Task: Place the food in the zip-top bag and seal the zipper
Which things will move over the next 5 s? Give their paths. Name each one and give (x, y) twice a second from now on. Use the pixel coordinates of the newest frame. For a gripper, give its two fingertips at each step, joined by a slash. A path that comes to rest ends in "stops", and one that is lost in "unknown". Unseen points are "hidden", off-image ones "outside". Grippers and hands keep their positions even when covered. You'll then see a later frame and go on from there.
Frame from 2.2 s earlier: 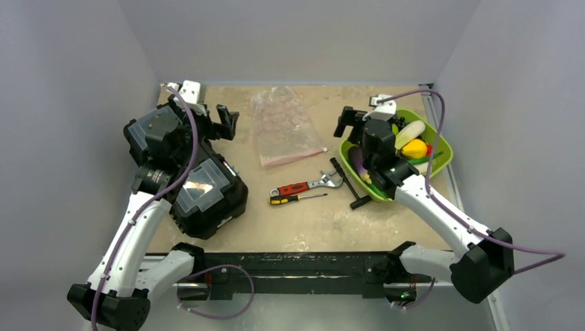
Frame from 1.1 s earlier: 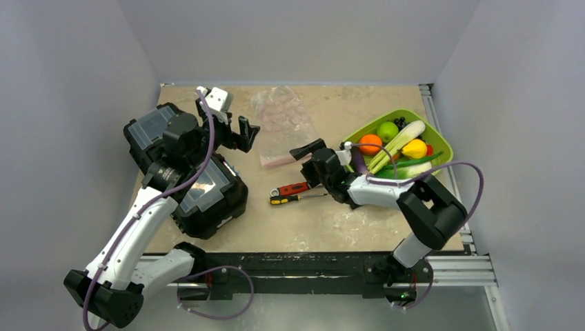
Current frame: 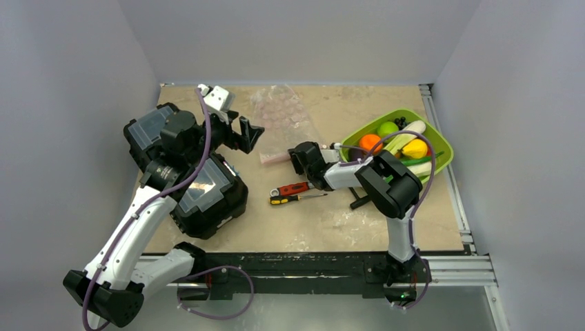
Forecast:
clear zip-top bag: (284, 125) (286, 125) (288, 124) (289, 127) (291, 131) (287, 133) (284, 135) (281, 136) (281, 136) (275, 142) (270, 144)
robot's left gripper: (238, 113)/(263, 128) (242, 115)/(265, 129) (247, 116)/(269, 129) (262, 121)/(281, 133) (271, 131)/(285, 142) (275, 137)/(281, 142) (273, 136)/(274, 137) (272, 136)/(273, 137) (273, 138)/(274, 138) (275, 139)/(279, 141) (273, 138)/(274, 138)
robot's right gripper: (291, 149)/(293, 157) (293, 147)/(293, 150) (290, 136)/(291, 137) (290, 130)/(291, 132) (289, 128)/(290, 130) (286, 131)/(287, 132) (290, 131)/(301, 145) (303, 136)/(323, 141) (296, 137)/(309, 149) (290, 143)/(291, 144) (289, 143)/(290, 144)

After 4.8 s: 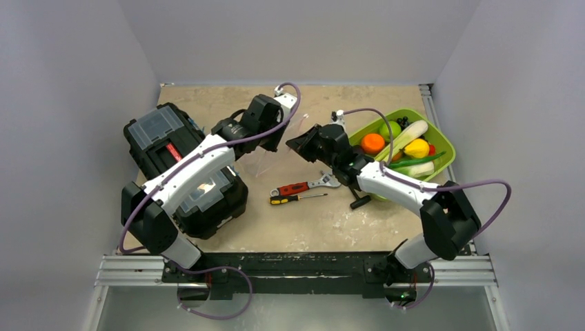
purple eggplant: hidden hidden (359, 163) (359, 163) (361, 163) (364, 166) (362, 164) (364, 151) (312, 146) (294, 148) (286, 143)
robot's right gripper: (288, 142)/(289, 143) (287, 143)/(300, 147) (333, 131)/(354, 137) (351, 134)/(372, 137) (354, 152)/(372, 150) (357, 158)/(368, 157) (359, 157)/(364, 156) (361, 131)/(370, 131) (309, 139)/(313, 143) (292, 141)/(295, 148) (290, 130)/(292, 138)

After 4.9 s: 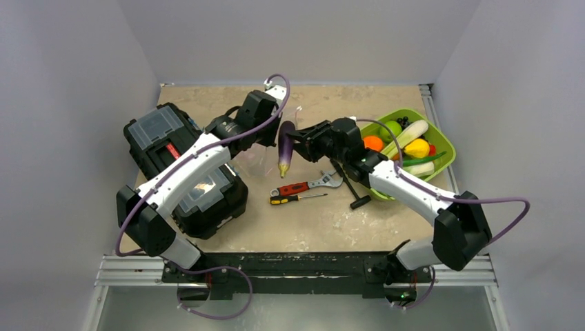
purple eggplant: (286, 146) (284, 134) (283, 135) (256, 154) stops
robot's right gripper: (290, 135)/(292, 143) (289, 121)/(292, 129) (285, 121)/(290, 128) (287, 129)/(297, 138) (315, 122)/(332, 128) (354, 122)/(377, 135) (354, 134)/(379, 135) (359, 133)/(386, 135) (364, 145)/(389, 147) (361, 149)/(385, 150) (357, 146)/(382, 145)

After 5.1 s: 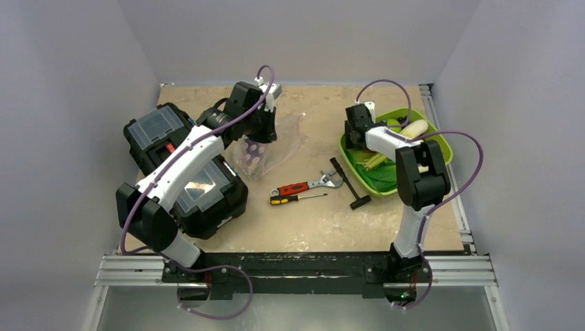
orange: hidden hidden hidden (322, 133) (297, 135) (292, 137) (292, 140) (292, 139) (279, 146) (259, 160) (259, 160)
robot's right gripper: (357, 145)/(382, 144) (359, 142)/(380, 141) (358, 133)/(380, 135) (328, 133)/(349, 132) (290, 142)/(302, 134) (288, 142)/(299, 139) (287, 146)/(301, 146) (284, 140)/(301, 141) (283, 139)/(304, 140) (283, 141)/(305, 141) (302, 126)/(326, 125)

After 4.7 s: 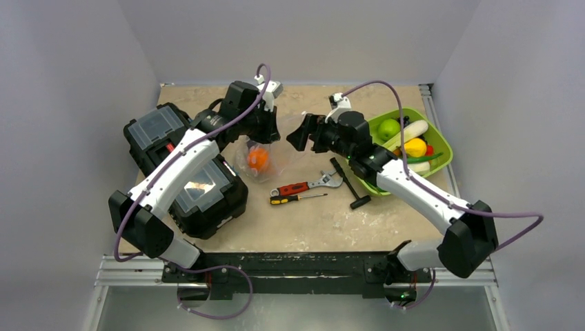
green apple: (389, 129) hidden hidden hidden (389, 129) (386, 130) (382, 131) (379, 132) stops
long green chili: (414, 160) (414, 160) (413, 160) (409, 161) (406, 161) (405, 161) (404, 161) stops
robot's right gripper: (288, 137)/(309, 136) (329, 114)/(355, 118) (384, 124)/(405, 145) (417, 130)/(429, 153) (416, 135)/(425, 154) (417, 138)/(423, 153) (415, 134)/(423, 153) (416, 142)/(421, 151) (416, 139)/(422, 149) (412, 143)/(421, 156) (417, 146)/(425, 160)

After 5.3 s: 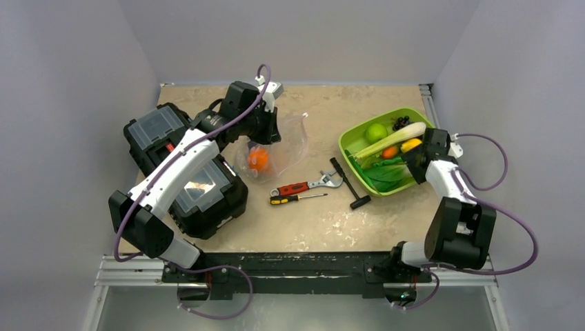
clear zip-top bag: (271, 147) (271, 147) (271, 147) (271, 147) (271, 147) (271, 147) (271, 147) (271, 148) (267, 149) (261, 153) (260, 153)
bok choy: (396, 173) (394, 173) (392, 173) (390, 165) (384, 152) (341, 127) (313, 163) (301, 168) (291, 160) (292, 160) (292, 167)
long green chili: (399, 161) (398, 161) (397, 161) (391, 156) hidden (386, 166) (386, 166) (386, 166) (386, 166) (386, 166) hidden
robot's right gripper: (406, 161)/(415, 175) (398, 165)/(407, 180) (391, 166)/(398, 180) (392, 167)/(393, 169) (400, 146)/(402, 151) (333, 126)/(337, 127) (313, 163)/(314, 162) (297, 160)/(299, 162) (286, 150)/(292, 153) (278, 151)/(293, 152) (286, 162)/(303, 158)

